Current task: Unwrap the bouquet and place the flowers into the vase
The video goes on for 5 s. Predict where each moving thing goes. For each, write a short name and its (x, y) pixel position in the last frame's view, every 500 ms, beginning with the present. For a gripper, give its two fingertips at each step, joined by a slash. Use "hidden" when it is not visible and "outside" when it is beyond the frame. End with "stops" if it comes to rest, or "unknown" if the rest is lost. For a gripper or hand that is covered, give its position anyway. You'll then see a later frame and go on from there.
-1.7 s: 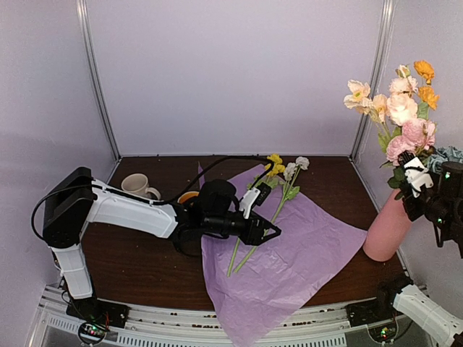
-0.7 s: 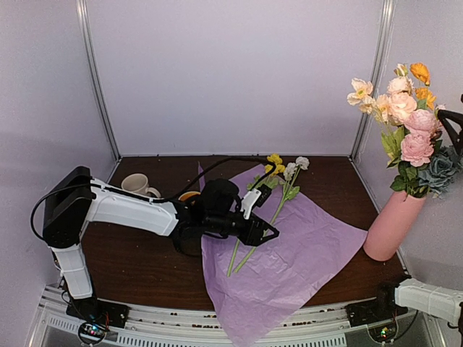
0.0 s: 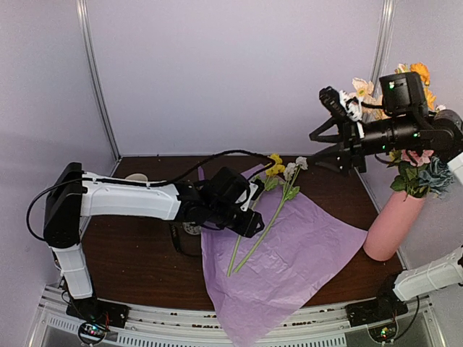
yellow flower stem: (256, 202) (256, 202) (256, 202) (256, 203) (258, 205) (257, 205) (260, 188) (257, 169) (255, 152) (255, 142) (257, 133)
robot's left gripper: (250, 221)/(262, 227) (235, 221)/(247, 224) (237, 225)/(248, 229) (237, 230)/(244, 232) (240, 232)/(240, 232) (241, 234)/(241, 234) (247, 217)/(248, 217) (247, 213)/(247, 213) (248, 203)/(249, 203) (251, 207)/(259, 210) (260, 216)/(260, 216)
robot's right gripper: (308, 162)/(311, 138) (294, 214)/(303, 195) (298, 208)/(310, 190) (292, 222)/(304, 204) (291, 221)/(304, 202) (292, 221)/(304, 202) (292, 220)/(305, 201) (274, 174)/(288, 163) (249, 182)/(262, 176) (247, 174)/(247, 174) (251, 165)/(253, 164)

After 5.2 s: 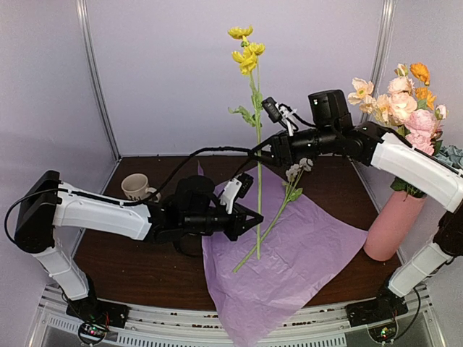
yellow flower stem: (258, 130) (266, 127) (275, 122) (322, 65) (376, 13) (415, 38) (453, 62) (460, 80) (461, 99) (461, 112) (460, 108)
robot's left gripper: (261, 218)/(261, 219) (262, 215)/(262, 215) (250, 215)/(261, 222) (244, 216)/(259, 225) (254, 216)/(268, 225) (259, 223)/(272, 232) (263, 225)/(275, 235) (264, 233)/(276, 242) (266, 234)/(277, 243) (269, 238)/(280, 245) (275, 236)/(286, 244)
robot's right gripper: (250, 154)/(257, 149) (259, 125)/(266, 122) (266, 127)/(267, 127) (314, 50)/(315, 49) outside outside outside outside outside outside outside

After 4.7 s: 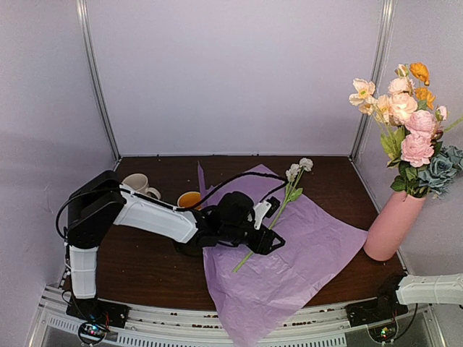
yellow flower stem: (461, 119) (460, 98) (458, 84) (451, 82) (432, 88) (427, 88) (434, 84) (441, 81) (445, 81) (438, 98) (439, 108)
robot's right gripper: outside outside (453, 73)/(455, 72) (440, 78)/(442, 78) (419, 98)/(420, 98) (421, 101)/(422, 101) (428, 100)/(429, 100) (437, 91)/(438, 91) (445, 93)/(447, 92) (434, 115)/(435, 114) (431, 125)/(437, 123)

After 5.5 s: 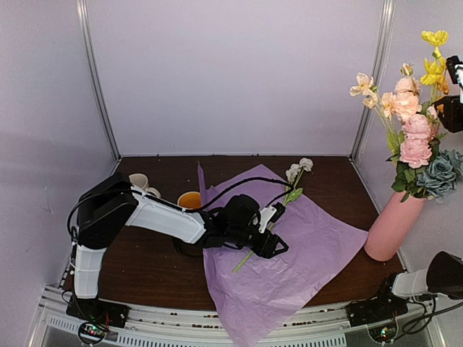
yellow flower stem: (431, 114) (431, 124) (430, 134) (424, 147) stops
robot's left gripper: (277, 242)/(287, 249) (277, 242)/(287, 249) (277, 242)/(287, 249) (276, 242)/(287, 250) (275, 245)/(285, 252) (274, 245)/(284, 252) (269, 231)/(280, 240) (252, 222)/(266, 232) (229, 238)/(241, 251) (237, 244)/(249, 255) (243, 254)/(249, 260)
robot's right gripper: (433, 106)/(443, 105) (435, 99)/(436, 99) (432, 123)/(433, 123) (426, 142)/(426, 142) (426, 142)/(432, 142) (445, 97)/(458, 97) (400, 83)/(411, 78) (331, 143)/(337, 126) (304, 204)/(311, 188) (303, 204)/(316, 190) (305, 199)/(319, 186)

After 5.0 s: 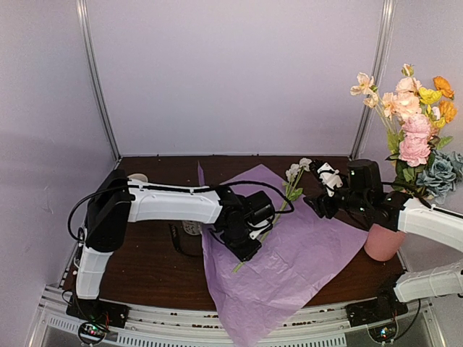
white flower stem: (281, 208) (281, 208) (285, 215) (285, 214) (282, 199) (278, 169) (276, 135) (275, 134) (277, 135) (274, 134) (273, 130)
robot's left gripper: (243, 253)/(249, 259) (241, 258)/(247, 264) (241, 261)/(242, 262) (240, 261)/(240, 262) (243, 251)/(244, 251) (254, 228)/(255, 228) (268, 201)/(268, 201) (268, 205)/(269, 205) (266, 206)/(276, 207) (254, 170)/(270, 173) (258, 137)/(273, 137)
robot's right gripper: (305, 199)/(319, 186) (305, 199)/(319, 186) (305, 200)/(319, 187) (304, 200)/(318, 187) (303, 202)/(317, 189) (287, 188)/(300, 182) (269, 196)/(277, 198) (273, 181)/(278, 184) (272, 180)/(272, 180) (281, 204)/(282, 204) (283, 207)/(283, 207)

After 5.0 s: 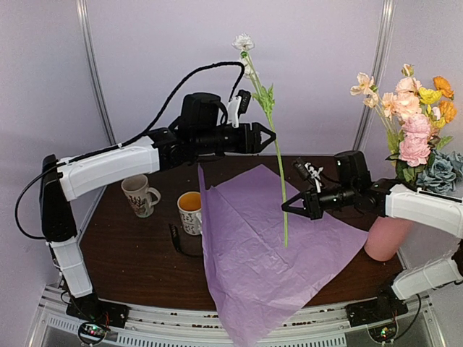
white flower stem: (273, 130) (275, 127) (283, 124) (291, 132) (289, 125) (290, 116) (296, 109) (346, 37) (394, 7) (455, 8) (460, 70)
robot's left gripper: (259, 137)/(274, 137) (278, 128)/(278, 128) (288, 132)/(289, 132) (298, 148)/(298, 148) (295, 138)/(295, 138) (296, 128)/(297, 128) (292, 125)/(302, 129) (259, 156)/(276, 168) (272, 180)/(290, 191) (275, 185)/(291, 196) (274, 190)/(290, 202)
robot's right gripper: (283, 207)/(283, 207) (284, 210)/(285, 209) (312, 150)/(318, 140) (299, 129)/(305, 125) (296, 149)/(302, 143) (292, 151)/(294, 148) (290, 137)/(290, 137) (346, 42)/(347, 42) outside outside outside

